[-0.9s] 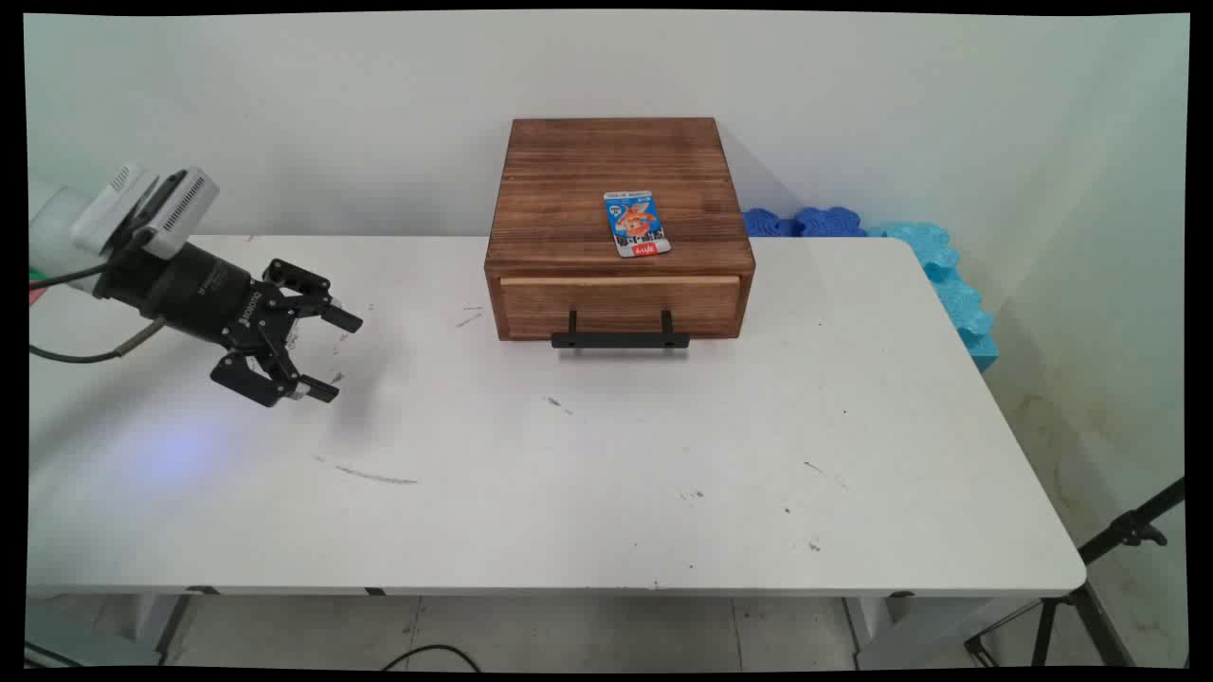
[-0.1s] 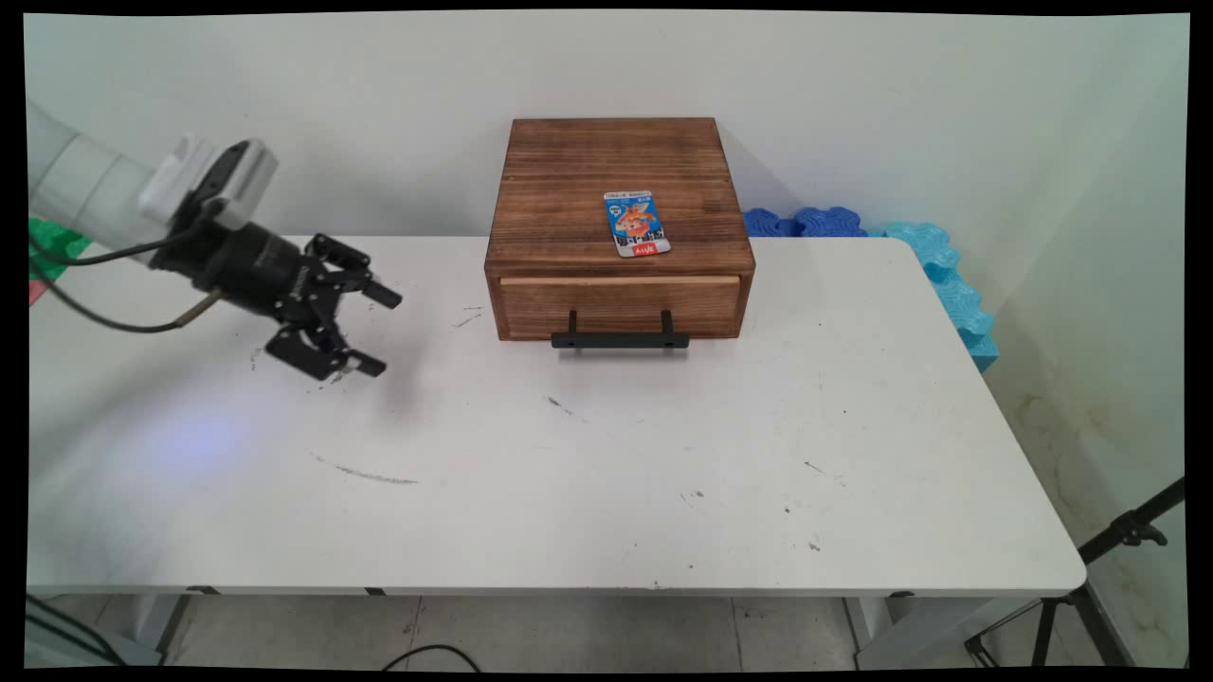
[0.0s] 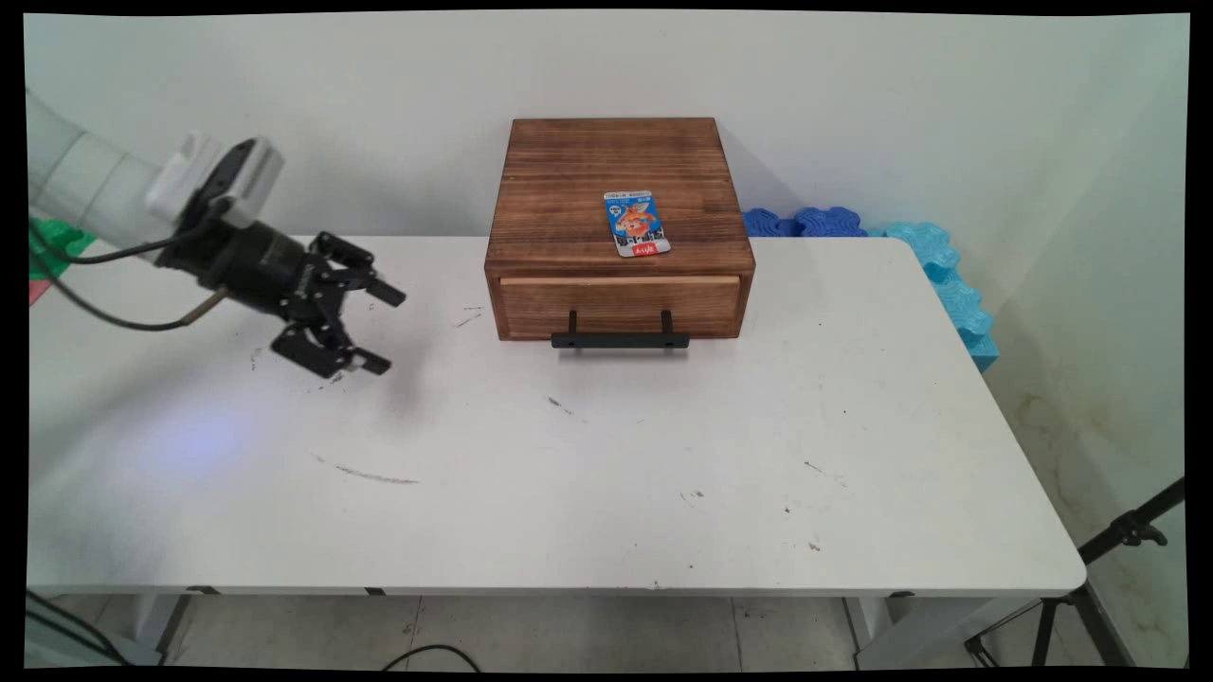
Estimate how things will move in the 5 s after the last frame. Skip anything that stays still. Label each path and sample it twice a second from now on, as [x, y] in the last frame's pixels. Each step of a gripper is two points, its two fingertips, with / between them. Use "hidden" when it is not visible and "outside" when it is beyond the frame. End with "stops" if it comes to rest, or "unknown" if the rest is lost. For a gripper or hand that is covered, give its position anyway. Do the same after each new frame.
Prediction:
wooden drawer with black handle: [618, 309] [618, 309] [618, 309] [618, 309] [618, 309] [619, 312] [619, 315] [621, 324] [624, 341] [628, 357] [631, 377]
blue rectangular packet: hidden hidden hidden hidden hidden hidden hidden hidden hidden [614, 328] [614, 358]
yellow and black snack wrapper: hidden hidden hidden hidden hidden hidden hidden hidden hidden [677, 294] [679, 320]
black robot gripper: [402, 299]/[389, 368] [468, 294]/[461, 360] [546, 294]/[544, 360] [588, 301]/[588, 367] [613, 316]/[615, 381] [619, 327]/[621, 394] [626, 339]/[628, 408] [630, 363]/[632, 435] [630, 400]/[633, 477] [631, 439]/[635, 520] [633, 479]/[639, 568]

